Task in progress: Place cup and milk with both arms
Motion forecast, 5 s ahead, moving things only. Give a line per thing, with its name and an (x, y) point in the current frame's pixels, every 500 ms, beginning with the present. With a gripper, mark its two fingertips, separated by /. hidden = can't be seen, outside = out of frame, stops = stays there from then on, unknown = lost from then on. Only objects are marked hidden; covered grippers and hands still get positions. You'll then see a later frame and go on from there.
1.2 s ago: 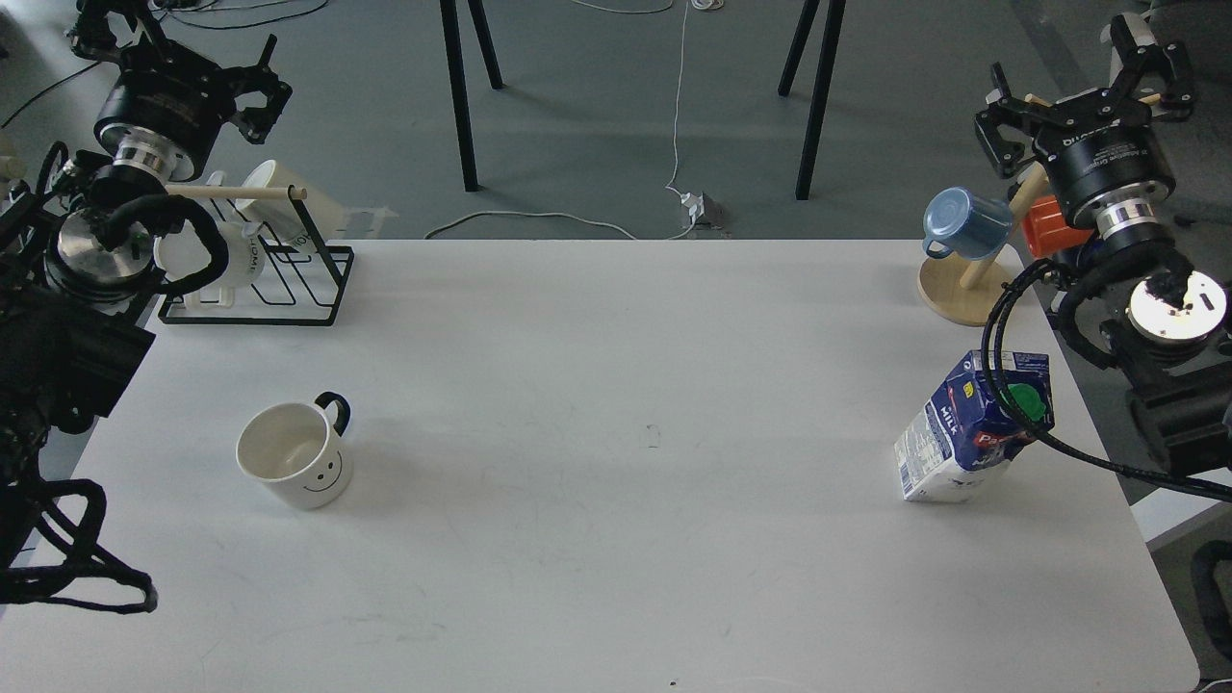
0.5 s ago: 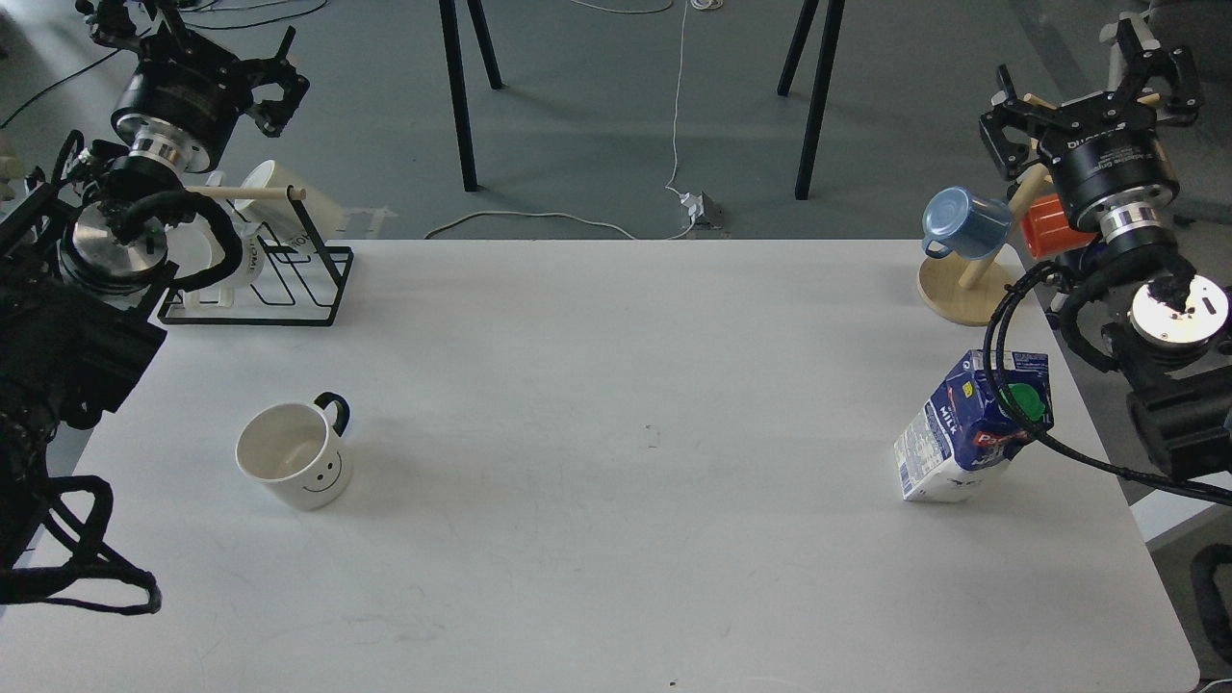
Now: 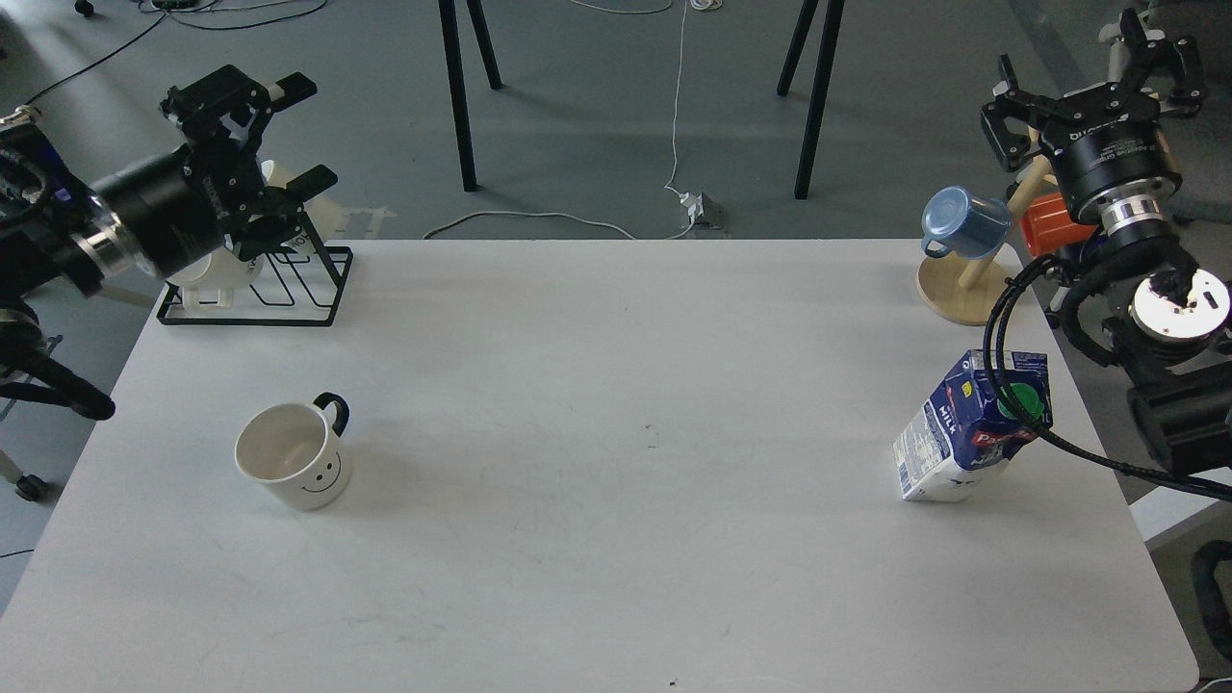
white smiley mug with black handle: (295, 452) (295, 452) (319, 440) (353, 422) (387, 404) (560, 432) (664, 472) stops
robot's left gripper: (306, 86)/(329, 170) (299, 335)/(253, 351) (270, 426)/(220, 411) (257, 442)/(249, 440) (342, 381)/(341, 381) (589, 390)/(587, 388) (649, 435)/(634, 418) (646, 330)/(589, 301) outside/(410, 81) outside/(283, 47) outside/(285, 65)
robot's right gripper: (1114, 18)/(1001, 58) (1135, 6)/(1019, 45) (1130, 1)/(1014, 41) outside/(1010, 38) (1130, 0)/(1014, 42) outside/(1065, 11) outside/(1072, 7) outside/(1117, 6) outside/(1117, 142) (1206, 300)/(1089, 330) (1114, 463)/(1013, 481)

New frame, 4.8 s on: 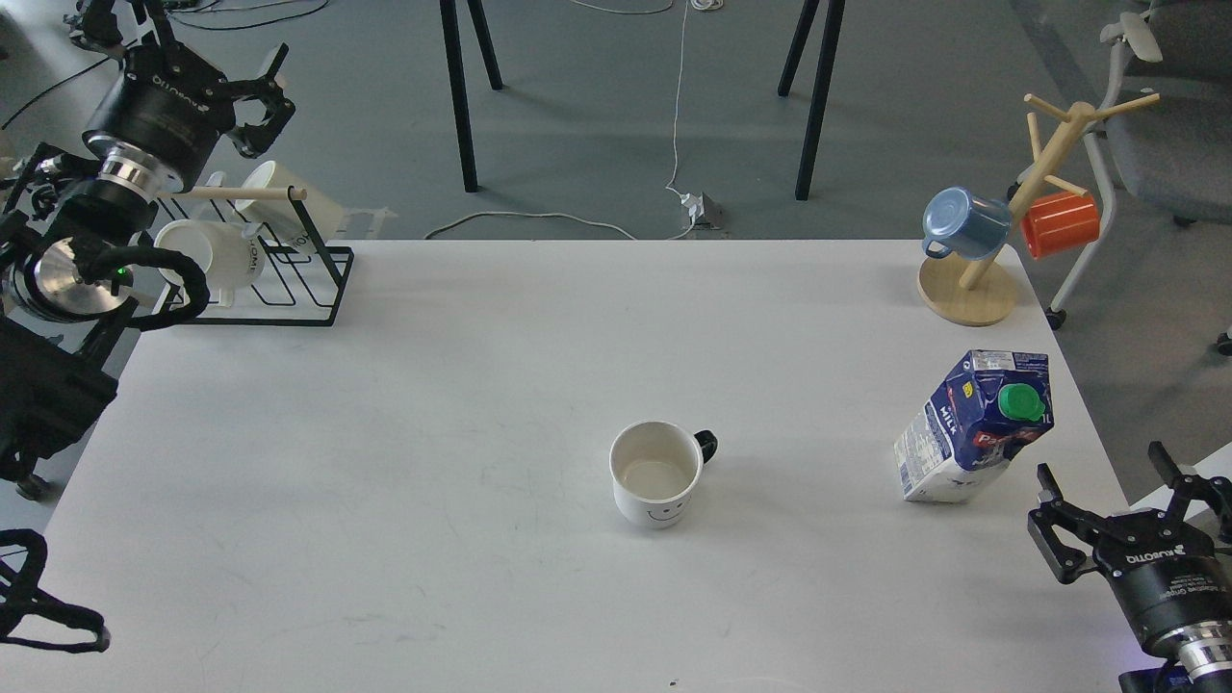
white smiley mug with black handle: (658, 474) (658, 474) (658, 474) (658, 474) (658, 474) (651, 476) (628, 483) stops
blue and white milk carton: (972, 425) (972, 425) (972, 425) (965, 422) (929, 416) (842, 417) (743, 425) (746, 440) stops
robot's left gripper: outside/(286, 60) outside/(286, 74) outside/(270, 68) outside/(270, 76) outside/(266, 78) (168, 4)/(258, 83) (163, 12)/(252, 90) (164, 13)/(253, 90) (165, 13)/(254, 90) (149, 1)/(244, 77) (211, 15)/(303, 85)
robot's right gripper: (1145, 444)/(1041, 463) (1039, 459)/(945, 477) (1014, 439)/(924, 458) (996, 423)/(921, 438) (970, 420)/(932, 428) (833, 416)/(797, 429) (759, 417)/(721, 435) (770, 425)/(719, 449) (795, 474)/(716, 508) (942, 481)/(856, 523) outside/(1101, 193)

